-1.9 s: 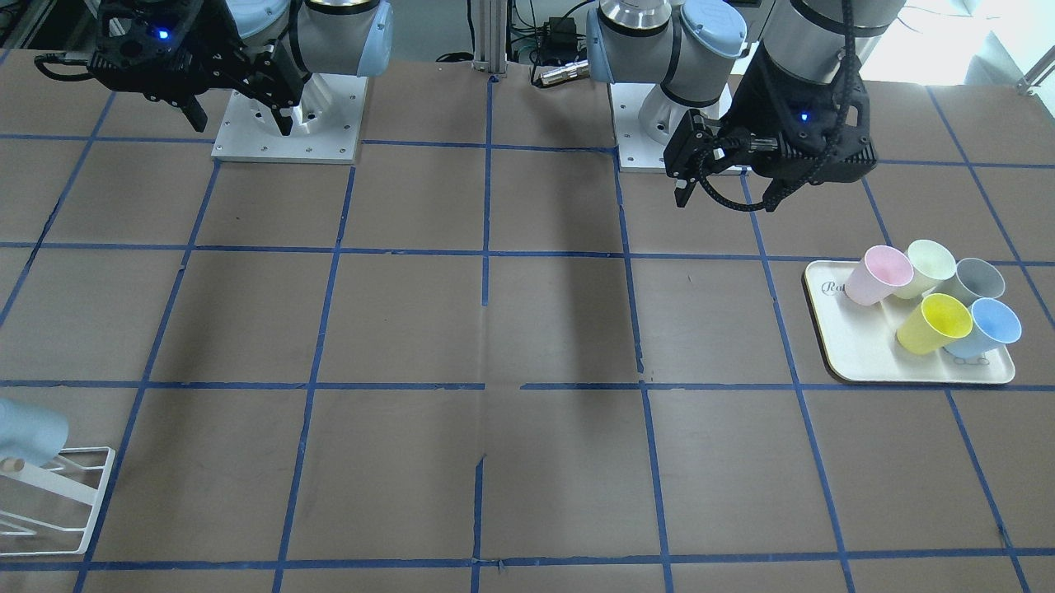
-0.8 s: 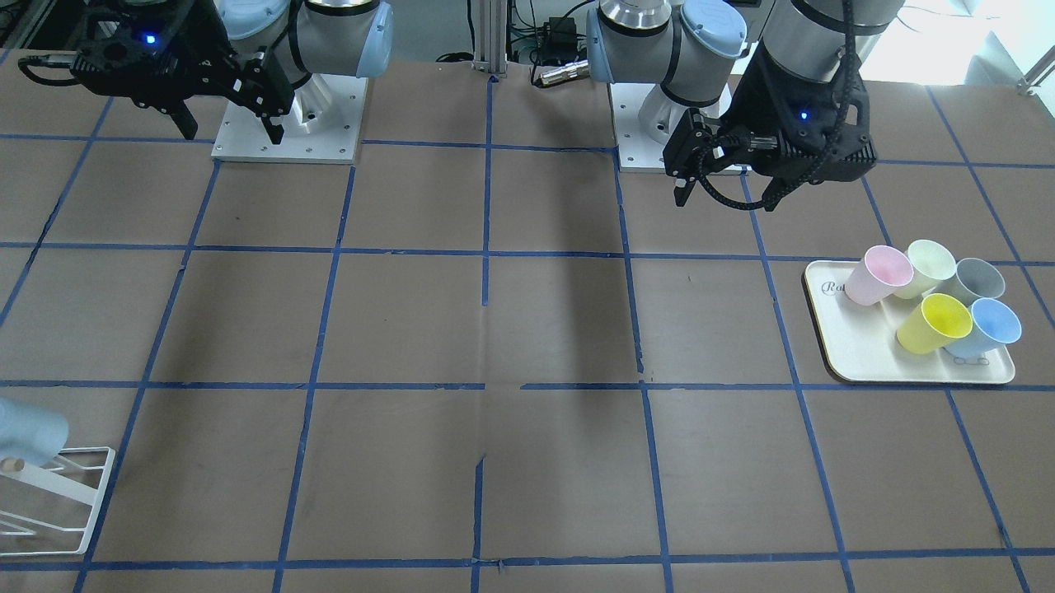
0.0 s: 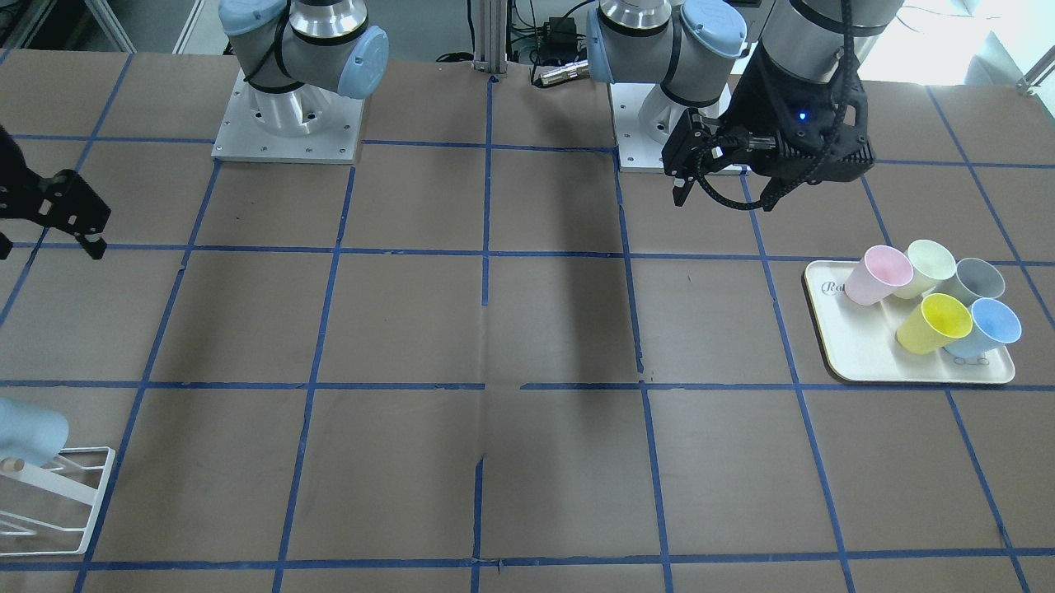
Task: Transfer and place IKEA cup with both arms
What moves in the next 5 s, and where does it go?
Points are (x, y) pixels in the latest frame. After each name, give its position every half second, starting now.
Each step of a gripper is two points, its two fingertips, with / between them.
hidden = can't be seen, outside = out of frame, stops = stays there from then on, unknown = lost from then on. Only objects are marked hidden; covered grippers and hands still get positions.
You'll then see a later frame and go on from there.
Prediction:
light blue cup: (23, 430) (23, 430) (23, 430) (23, 430) (24, 430) (25, 430) (26, 430) (13, 423) (43, 374) (84, 313) (126, 253)
robot's left gripper: (764, 207)/(684, 202) (764, 206)/(684, 202) (764, 206)/(684, 202) (764, 206)/(684, 202) (765, 206)/(684, 202) (764, 206)/(684, 202) (764, 206)/(684, 201) (765, 206)/(685, 201) (765, 205)/(685, 201) (752, 204)/(673, 196) (698, 199)/(636, 173)
robot's right gripper: (78, 260)/outside (5, 344)/outside outside outside (1, 448)/outside (1, 447)/outside outside outside outside outside (83, 237)/(38, 264)

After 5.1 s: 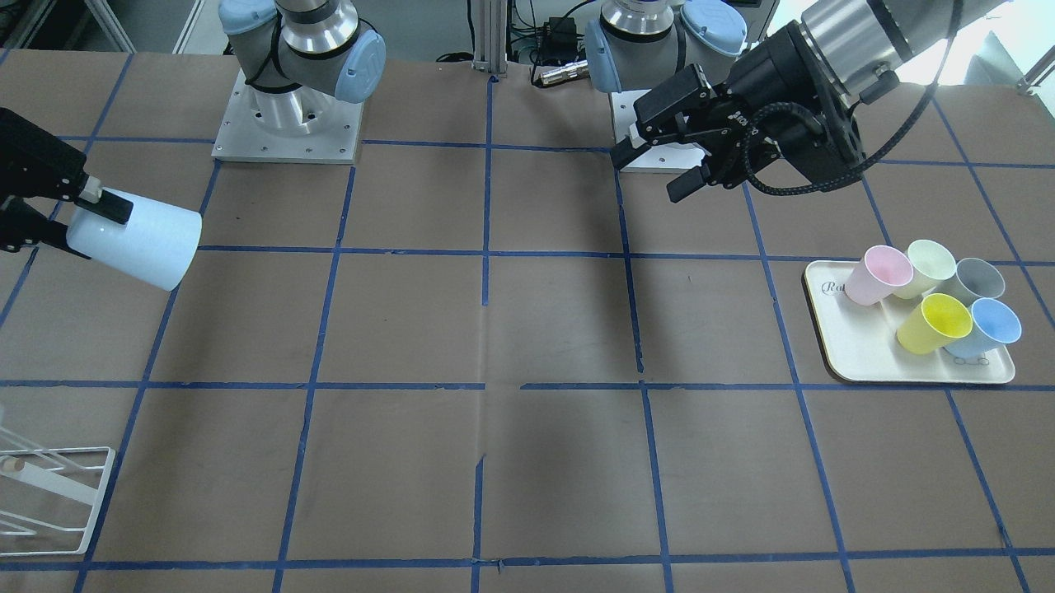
light blue cup: (137, 237) (178, 197) (219, 156) (256, 125) (280, 125) (305, 125) (332, 125) (376, 130) (422, 135) (449, 130) (467, 120)
robot's left gripper: (670, 195)/(618, 160) (575, 140)/(571, 63) (559, 82)/outside (562, 44)/outside (553, 27)/outside (552, 52)/outside (545, 73)/outside (540, 85)/outside (514, 93)/outside (518, 98)/(528, 2) (518, 111)/(525, 22)
robot's right gripper: (112, 217)/(76, 251) (123, 169)/(127, 219) (155, 124)/(183, 179) (224, 97)/(250, 155) (255, 95)/(277, 155) (258, 94)/(280, 155) (301, 95)/(318, 156) (371, 106)/(380, 164) (411, 111)/(417, 166) (428, 113)/(433, 163) (456, 97)/(458, 147)

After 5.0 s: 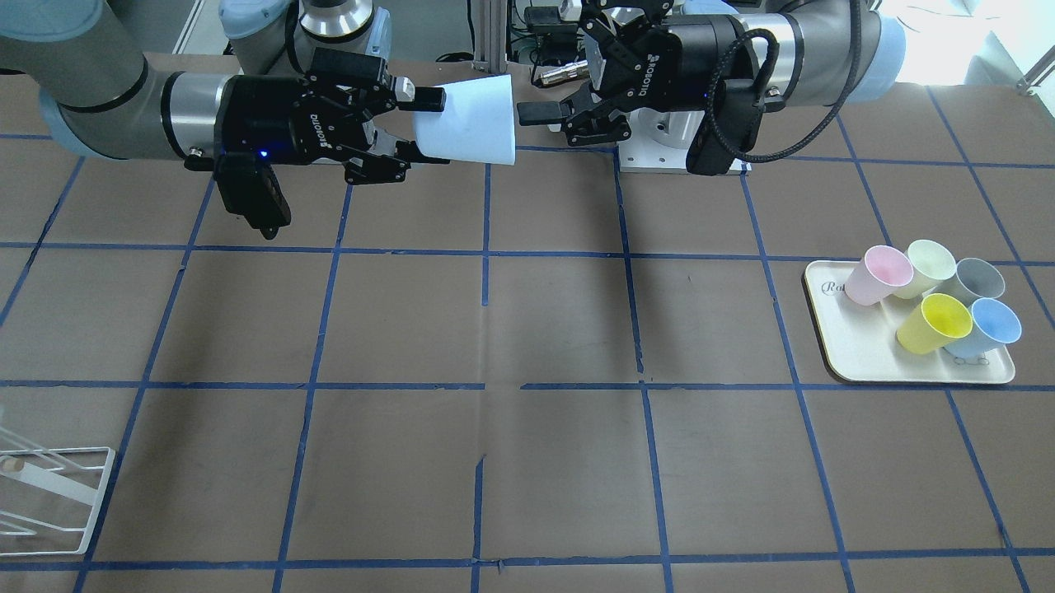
light blue cup: (467, 120) (487, 107) (493, 104) (499, 100) (515, 114) (535, 138) (556, 161) (638, 202) (758, 253) (863, 300) (870, 315)
robot's left gripper: (518, 111)/(525, 22) (516, 114)/(514, 38) (507, 105)/(505, 54) (501, 86)/(501, 73) (502, 85)/(501, 79) (502, 79)/(501, 74) (524, 124)/(523, 120) (619, 212)/(617, 210) (753, 267)/(750, 266) (846, 301)/(842, 300) (881, 328)/(879, 328)
robot's right gripper: (455, 97)/(458, 147) (482, 85)/(481, 134) (486, 82)/(485, 131) (486, 78)/(486, 128) (484, 80)/(484, 129) (445, 79)/(450, 145) (315, 77)/(343, 147) (276, 73)/(295, 152) (259, 150)/(237, 203) (210, 201)/(146, 220) (224, 234)/(138, 224)

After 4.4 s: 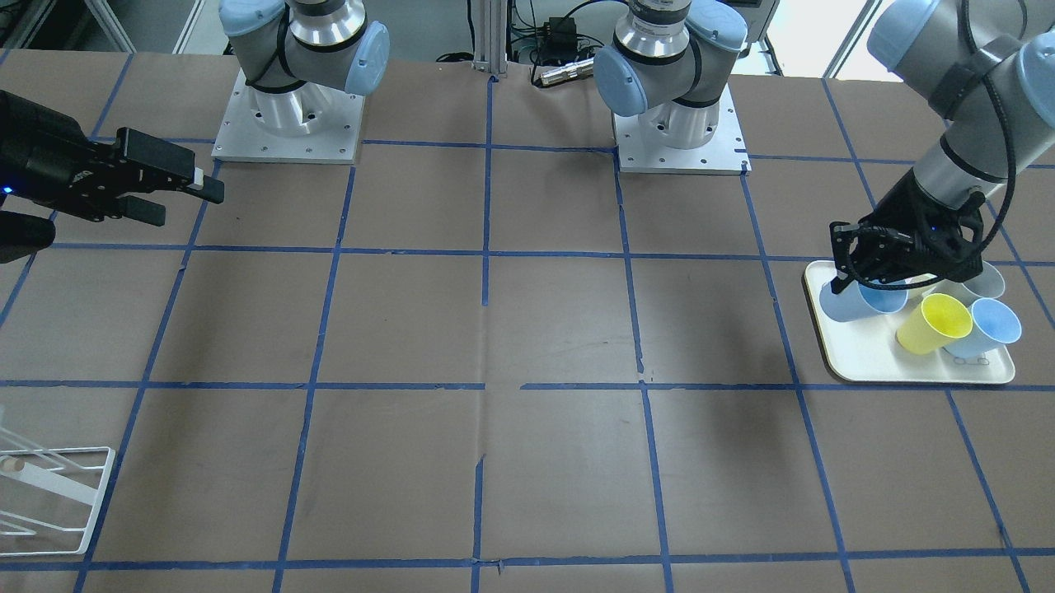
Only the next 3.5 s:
light blue cup: (862, 298) (870, 313) (877, 328) (874, 330) stops
robot's left gripper: (838, 297)/(836, 296) (881, 326)/(878, 325) (868, 337)/(865, 337) (871, 339)/(853, 333) (893, 329)/(834, 312) (822, 282)/(746, 268) (750, 219)/(666, 218) (777, 217)/(696, 216)
robot's right gripper: (213, 198)/(155, 222) (219, 228)/(133, 220) (250, 278)/(169, 263) (261, 229)/(180, 215) (282, 192)/(203, 181) (288, 180)/(211, 170) stops

